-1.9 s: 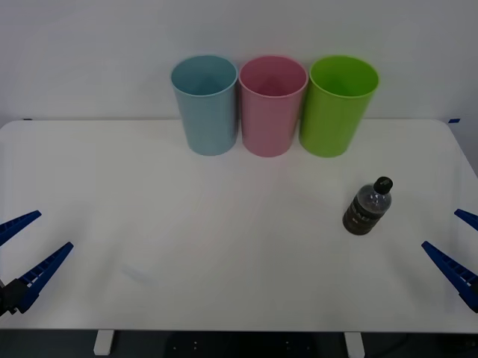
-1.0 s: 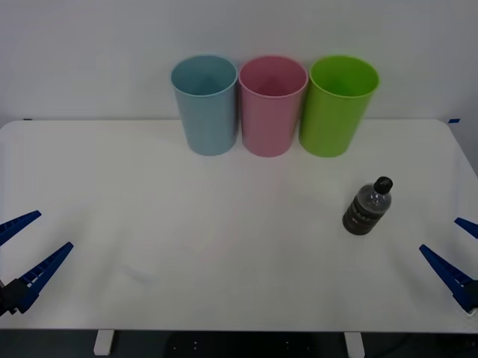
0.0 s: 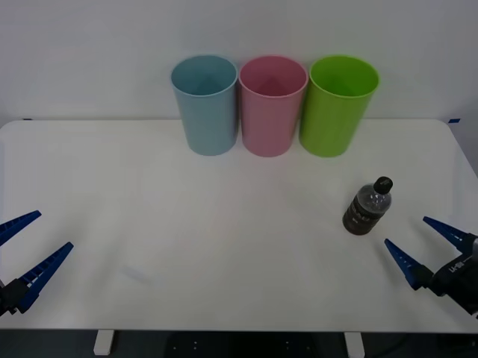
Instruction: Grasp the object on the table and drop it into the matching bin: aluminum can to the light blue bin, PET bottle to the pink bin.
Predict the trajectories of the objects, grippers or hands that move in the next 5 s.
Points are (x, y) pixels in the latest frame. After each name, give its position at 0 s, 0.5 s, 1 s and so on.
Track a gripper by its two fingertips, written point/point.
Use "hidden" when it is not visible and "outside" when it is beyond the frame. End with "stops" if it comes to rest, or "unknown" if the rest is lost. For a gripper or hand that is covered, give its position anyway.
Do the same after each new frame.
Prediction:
PET bottle with black cap and label: (367, 207) (367, 207) (367, 207) (367, 207) (366, 208) (366, 208) (372, 205) (383, 199) (392, 177) (396, 143) (385, 113)
robot's right gripper: (390, 241)/(425, 221) (373, 232)/(406, 213) (355, 225)/(386, 206) (341, 216)/(371, 198) (337, 215)/(368, 197) (346, 209)/(357, 203) (352, 206)/(360, 201) (361, 200)/(370, 196) (364, 178)/(372, 175) (363, 145)/(372, 141) (350, 118)/(359, 113)

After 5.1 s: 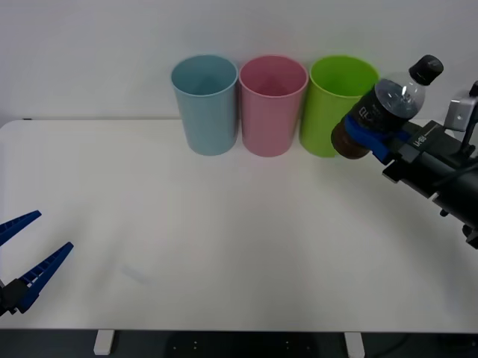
PET bottle with black cap and label: (384, 109) (356, 85) (328, 60) (302, 40) (286, 35) (274, 44) (269, 84) (265, 115) (270, 116) (274, 118) (275, 118)
robot's right gripper: (348, 114)/(357, 109) (334, 84)/(342, 79) (308, 59)/(316, 56) (277, 46)/(286, 44) (260, 38)/(270, 36) (260, 36)/(270, 34) (252, 36)/(280, 31) (248, 39)/(286, 32) (262, 46)/(299, 37) (295, 75)/(332, 62) (332, 111)/(369, 94)

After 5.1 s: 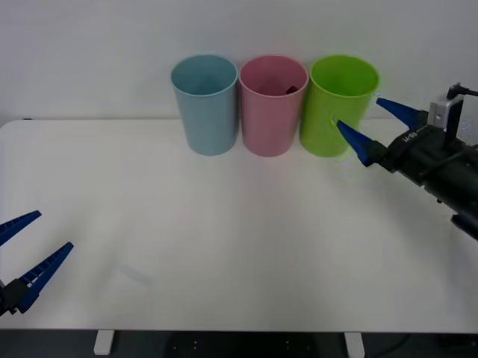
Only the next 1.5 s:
robot's right gripper: (342, 123)/(378, 103) (378, 167)/(416, 141) (409, 204)/(449, 175) (431, 234)/(471, 203)

